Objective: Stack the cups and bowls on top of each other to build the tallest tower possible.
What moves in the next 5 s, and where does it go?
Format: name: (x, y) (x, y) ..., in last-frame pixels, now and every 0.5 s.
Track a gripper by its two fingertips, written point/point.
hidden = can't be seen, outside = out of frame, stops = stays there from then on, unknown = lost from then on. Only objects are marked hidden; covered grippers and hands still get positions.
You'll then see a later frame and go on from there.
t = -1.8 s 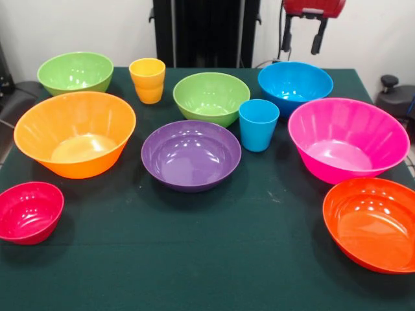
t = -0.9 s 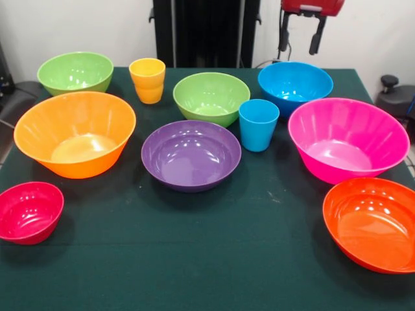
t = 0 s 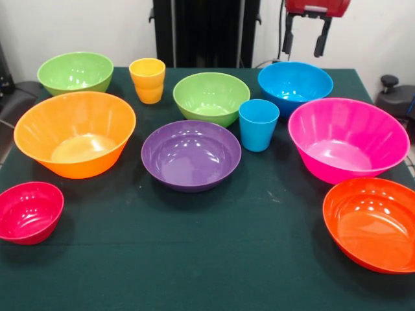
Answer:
gripper: (316, 56)/(293, 53) (314, 59)/(291, 56) (292, 66)/(269, 63) (269, 70)/(246, 66) (261, 68)/(237, 65) (223, 61)/(200, 57) (218, 59)/(196, 55) (228, 60)/(205, 58) (228, 61)/(205, 58) (225, 65)/(201, 62) (227, 71)/(204, 68)

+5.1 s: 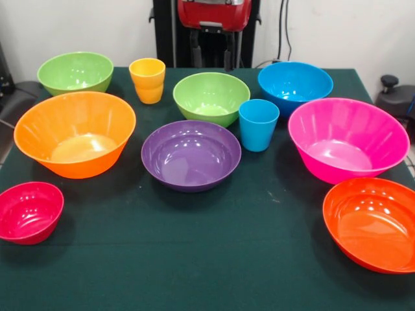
gripper: (227, 71)/(203, 68) (227, 71)/(203, 69) (229, 66)/(205, 64) (230, 66)/(206, 64) (226, 66)/(201, 64) (226, 64)/(201, 62) (228, 62)/(203, 61) (252, 71)/(226, 70) (278, 94)/(250, 94) (281, 105)/(252, 105) (296, 114)/(266, 113)

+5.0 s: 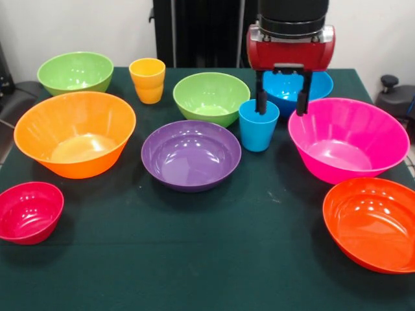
gripper: (298, 115)/(268, 114) (297, 121)/(267, 119) (264, 127)/(235, 123) (240, 146)/(213, 142) (240, 154)/(214, 150) (240, 154)/(214, 150) (242, 146)/(215, 142) (240, 114)/(213, 110) (231, 102)/(204, 97) (234, 102)/(207, 97) (236, 98)/(209, 94)

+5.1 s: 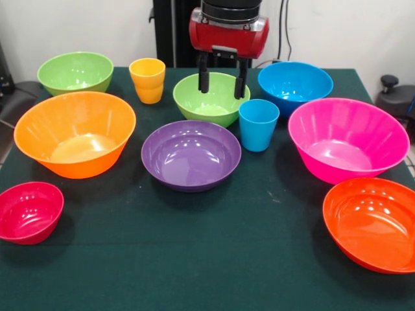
gripper: (236, 98)/(210, 93) (236, 98)/(210, 94) (240, 91)/(215, 87) (246, 75)/(222, 71) (242, 83)/(219, 81) (258, 89)/(236, 89) (268, 82)/(244, 83) (258, 72)/(235, 74) (260, 69)/(238, 71) (253, 72)/(231, 74) (248, 79)/(228, 81)

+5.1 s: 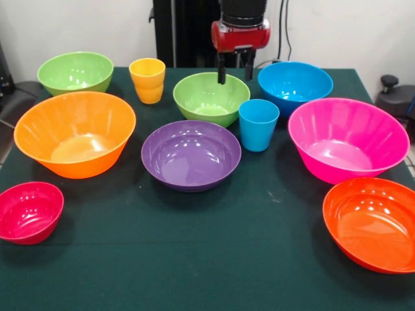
green bowl: (211, 99) (219, 99) (224, 97) (222, 98) (219, 98) stops
gripper: (247, 81)/(228, 84) (240, 85)/(222, 88) (239, 85)/(222, 88) (241, 86)/(223, 88) (243, 87)/(225, 88) (247, 84)/(228, 84) (246, 77)/(226, 76) stops

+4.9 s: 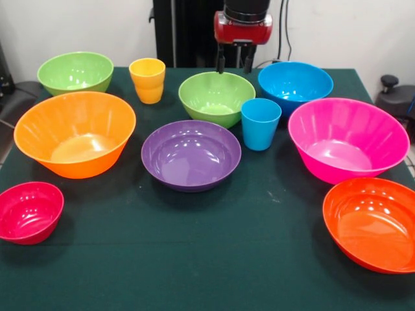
gripper: (246, 74)/(226, 73) (246, 73)/(227, 72) (240, 69)/(240, 69) (245, 67)/(245, 67) (242, 67)/(242, 67) (243, 69)/(243, 69) (243, 76)/(243, 76) (249, 80)/(249, 80) (257, 80)/(257, 80) (258, 79)/(241, 79) (259, 78)/(239, 78)

